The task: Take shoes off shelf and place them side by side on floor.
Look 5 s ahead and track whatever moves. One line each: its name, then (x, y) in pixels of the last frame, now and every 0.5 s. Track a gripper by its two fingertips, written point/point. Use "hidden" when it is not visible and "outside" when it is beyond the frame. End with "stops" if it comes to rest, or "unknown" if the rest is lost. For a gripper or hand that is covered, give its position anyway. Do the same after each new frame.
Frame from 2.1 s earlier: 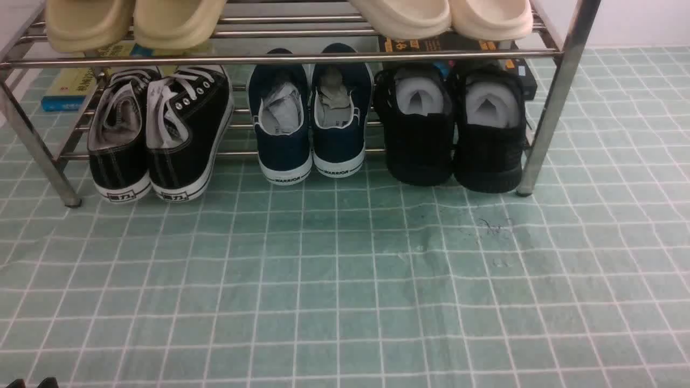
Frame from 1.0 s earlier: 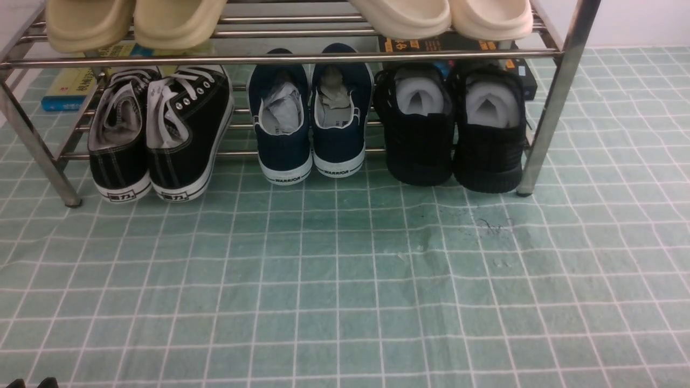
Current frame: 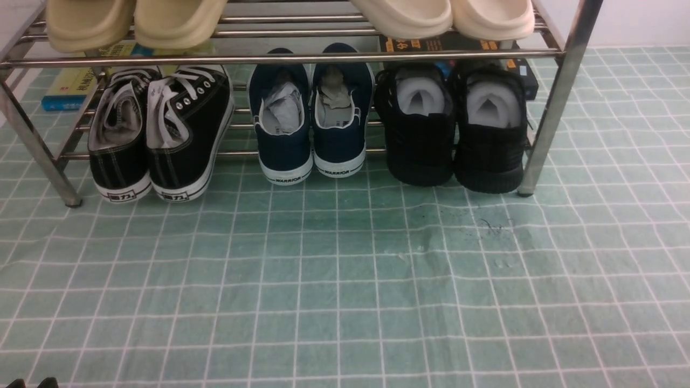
black knit sneaker: (415, 122) (415, 122) (415, 122) (415, 122) (415, 122) (415, 122) (431, 150) (458, 211) (469, 232) (443, 235) (442, 256)
robot's right gripper: outside (669, 291)/(669, 291) (489, 193)/(497, 190) (401, 134)/(430, 117) (382, 116)/(411, 100) (393, 136)/(409, 128) (422, 125)/(422, 125) (451, 201)/(452, 200) (458, 215)/(459, 214) (437, 217)/(438, 216) (434, 243)/(443, 239)

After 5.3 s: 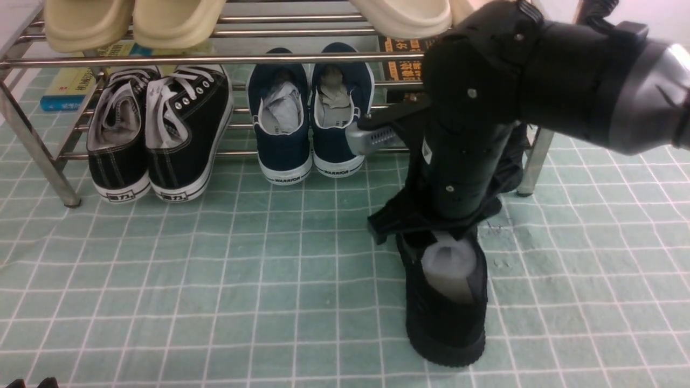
black knit sneaker: (488, 125) (488, 125) (487, 128) (510, 142) (579, 198) (570, 226) (553, 239) (539, 250) (525, 262) stops
robot's right gripper: (414, 255)/(452, 238) (451, 129)/(492, 114) (448, 145)/(480, 133) (494, 150)/(495, 150) (557, 196)/(558, 195) (563, 249)/(564, 249) (530, 255)/(532, 254) (503, 283)/(513, 281) (479, 248)/(505, 240) (607, 148)/(615, 145) outside

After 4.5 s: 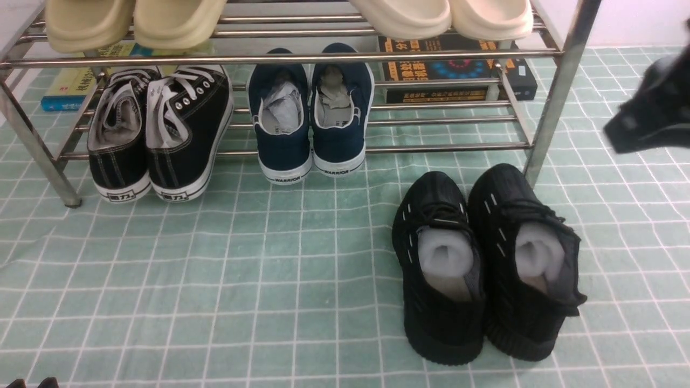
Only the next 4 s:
robot's right gripper: (607, 148)/(615, 145) outside outside outside outside outside outside stops

